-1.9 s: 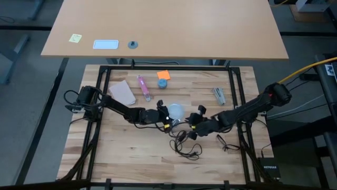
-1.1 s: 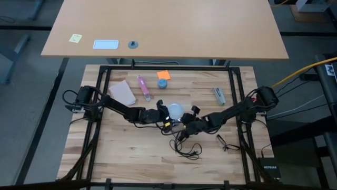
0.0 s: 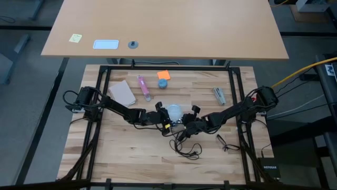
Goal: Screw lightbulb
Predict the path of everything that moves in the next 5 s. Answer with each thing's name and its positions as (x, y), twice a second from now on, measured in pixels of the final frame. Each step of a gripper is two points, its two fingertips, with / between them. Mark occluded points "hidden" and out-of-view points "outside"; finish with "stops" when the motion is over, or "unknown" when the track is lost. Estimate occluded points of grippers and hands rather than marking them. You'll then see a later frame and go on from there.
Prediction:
robot's left gripper: (173, 116)/(174, 121) (173, 116)/(174, 121) (173, 116)/(174, 121) (173, 116)/(174, 121) (173, 116)/(174, 121) (173, 116)/(174, 121) (173, 114)/(175, 120) (167, 115)/(170, 122) (156, 113)/(159, 120) (151, 106)/(153, 112) (162, 110)/(164, 116)
robot's right gripper: (182, 119)/(182, 118) (182, 118)/(183, 116) (189, 107)/(190, 105) (179, 111)/(180, 109) (176, 111)/(177, 110) (174, 114)/(174, 112) stops

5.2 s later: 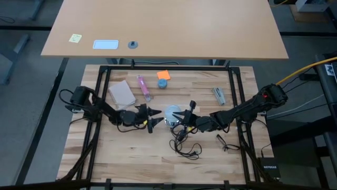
white lightbulb: (173, 113) (173, 113) (173, 113) (172, 114) (172, 114) (172, 115) (173, 113) (174, 112) (173, 111) (172, 107) (172, 107)
silver lamp base: (172, 120) (172, 120) (172, 120) (172, 119) (171, 117) (171, 116) (170, 115) (170, 113) (170, 113) (168, 110) (168, 110)
black power cord: (185, 145) (185, 145) (185, 145) (185, 144) (184, 142) (184, 141) (184, 139) (184, 138) (184, 138) (183, 134) (183, 134)
robot's left gripper: (162, 112)/(164, 118) (169, 117)/(169, 124) (168, 122)/(168, 128) (169, 122)/(169, 127) (169, 118)/(169, 124) (169, 118)/(169, 124) (169, 118)/(169, 124) (169, 118)/(169, 124) (169, 117)/(169, 125) (169, 117)/(169, 124) (169, 114)/(170, 120)
robot's right gripper: (173, 115)/(174, 113) (173, 115)/(173, 113) (173, 115)/(173, 113) (173, 115)/(173, 113) (173, 115)/(173, 114) (173, 117)/(173, 116) (173, 116)/(174, 114) (174, 112)/(174, 111) (173, 109)/(174, 108) (173, 104)/(173, 103) (173, 104)/(173, 103)

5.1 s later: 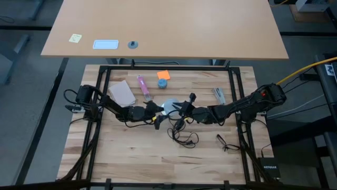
robot's left gripper: (168, 110)/(170, 116) (164, 106)/(168, 112) (163, 102)/(167, 108) (169, 103)/(171, 110) (169, 101)/(171, 108) (170, 105)/(172, 110) (171, 105)/(173, 111) stops

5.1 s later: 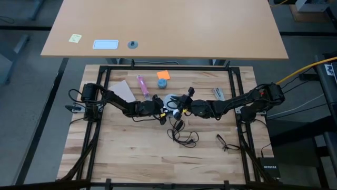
robot's right gripper: (171, 100)/(172, 98) (171, 100)/(172, 99) (171, 100)/(172, 99) (171, 99)/(172, 97) (170, 98)/(171, 97) (171, 101)/(171, 100) (174, 118)/(175, 116) (175, 125)/(175, 124) (174, 125)/(174, 123) (175, 127)/(175, 125) (174, 129)/(175, 125)

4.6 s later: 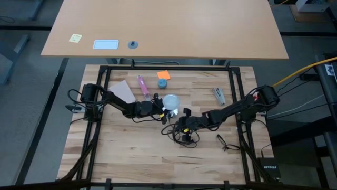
black power cord: (183, 134) (183, 134) (183, 134) (184, 133) (189, 130) (191, 123) (192, 113) (192, 107) (193, 107) (195, 107) (196, 107)
robot's right gripper: (175, 128)/(175, 124) (173, 129)/(174, 125) (172, 130)/(174, 125) (173, 129)/(175, 125) (178, 126)/(178, 125) (186, 115)/(186, 115) (184, 104)/(184, 103) (181, 103)/(181, 103) (178, 105)/(178, 104) (177, 109)/(177, 108) (174, 117)/(174, 116)

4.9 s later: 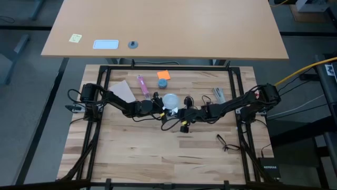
black power cord: (196, 107) (196, 107) (196, 107) (196, 107) (195, 105) (195, 105) (192, 100) stops
robot's right gripper: (175, 116)/(175, 115) (171, 119)/(172, 118) (172, 120)/(173, 116) (178, 112)/(180, 109) (179, 111)/(181, 108) (180, 114)/(181, 110) (182, 103)/(184, 100) (176, 113)/(177, 109) (175, 116)/(176, 113) (175, 118)/(175, 114) (178, 114)/(179, 111)

